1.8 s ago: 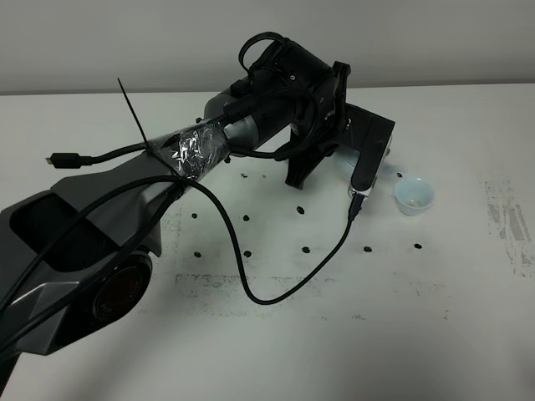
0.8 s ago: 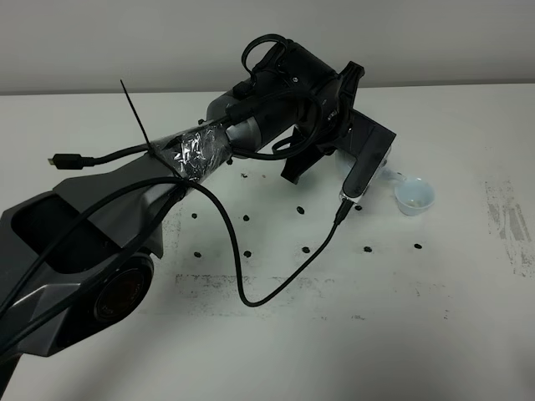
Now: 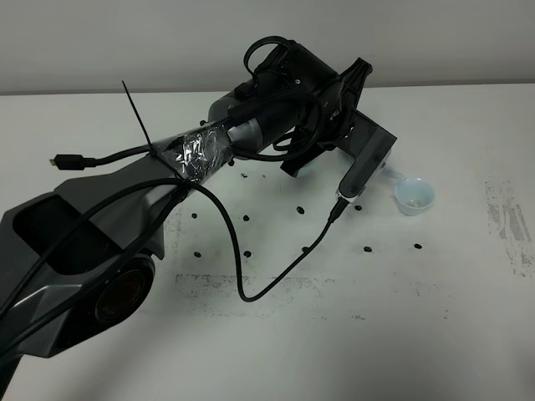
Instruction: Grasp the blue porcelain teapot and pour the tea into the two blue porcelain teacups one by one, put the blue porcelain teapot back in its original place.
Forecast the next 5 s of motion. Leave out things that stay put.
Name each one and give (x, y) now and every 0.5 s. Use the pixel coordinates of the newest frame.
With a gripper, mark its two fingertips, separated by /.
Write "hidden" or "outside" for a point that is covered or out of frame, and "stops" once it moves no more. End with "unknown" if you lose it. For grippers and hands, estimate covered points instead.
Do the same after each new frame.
pale blue porcelain teapot: (362, 151) (366, 150) (366, 149) (367, 148) (369, 148) (372, 147) stops
black robot gripper: (329, 142)/(335, 132) (334, 139)/(340, 130) (334, 138)/(340, 129) (335, 136)/(342, 127) (338, 135)/(345, 126) (341, 134)/(348, 125) (343, 132)/(351, 124) stops

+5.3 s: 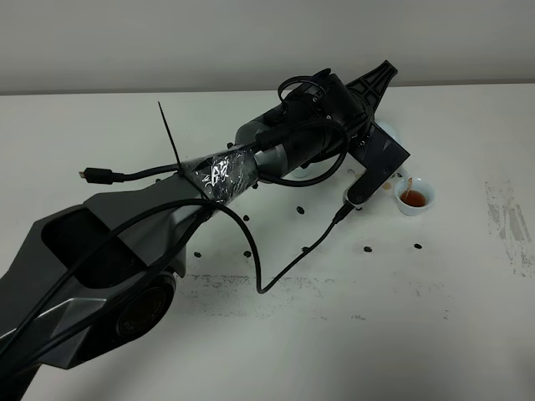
pale blue porcelain teapot: (374, 144) (374, 144) (374, 144) (374, 144) (374, 144) (374, 144) (374, 145) (374, 147) (379, 133) (390, 149) (408, 195)
black robot gripper: (344, 129)/(352, 121) (344, 129)/(352, 121) (344, 129)/(352, 121) (344, 129)/(352, 121) (344, 129)/(352, 121) (344, 129)/(352, 121) (344, 130)/(351, 122) (343, 133)/(350, 125) (346, 130)/(349, 120) (359, 154)/(357, 143) (380, 204)/(375, 194)

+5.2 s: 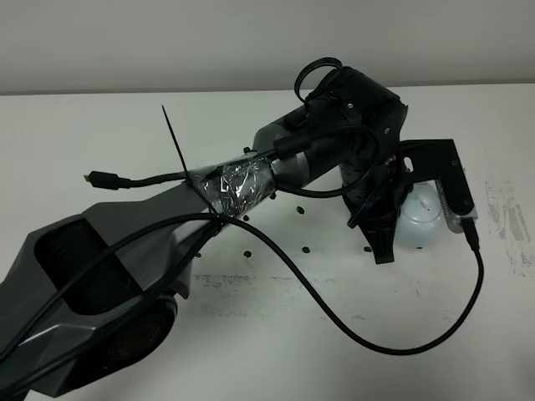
pale blue porcelain teapot: (416, 216) (415, 215) (376, 179) (287, 121) (257, 115) (242, 107) (225, 79) (207, 79) (200, 128) (210, 136) (219, 137)
black robot gripper: (390, 228)/(384, 219) (388, 226)/(382, 217) (348, 190)/(343, 181) (260, 129)/(256, 119) (226, 116)/(225, 105) (213, 112)/(210, 101) (196, 88)/(192, 78) (176, 91)/(172, 81) (167, 139)/(164, 129) (176, 144)/(174, 134) (185, 144)/(183, 134)

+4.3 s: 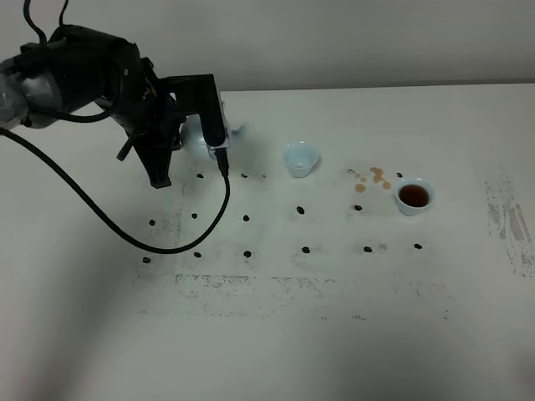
pale blue porcelain teapot: (206, 135) (215, 137) (226, 137) (240, 134) (245, 135) (247, 132) (250, 131) (251, 129) (253, 128) (255, 127) (259, 124)
black robot gripper: (173, 145)/(171, 134) (182, 144)/(180, 134) (193, 142)/(191, 132) (207, 137)/(207, 127) (211, 135)/(212, 125) (213, 132)/(215, 122) (215, 130)/(217, 120) (217, 127)/(220, 117) (219, 124)/(222, 114) (222, 124)/(225, 114) (226, 119)/(231, 109)

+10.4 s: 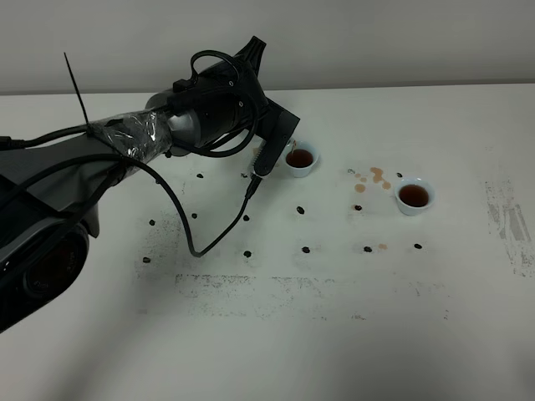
pale blue porcelain teapot: (261, 117) (264, 119) (264, 103) (246, 93) (241, 119) (247, 143) (246, 151) (245, 152) (241, 154) stops
black robot gripper: (230, 109)/(236, 100) (232, 115)/(236, 105) (236, 110)/(234, 101) (229, 111)/(220, 105) (228, 136)/(218, 131) (235, 159)/(225, 154) (235, 166)/(225, 161) (234, 167)/(223, 162) (236, 169)/(218, 162) (238, 174)/(209, 161) (214, 147)/(184, 133)

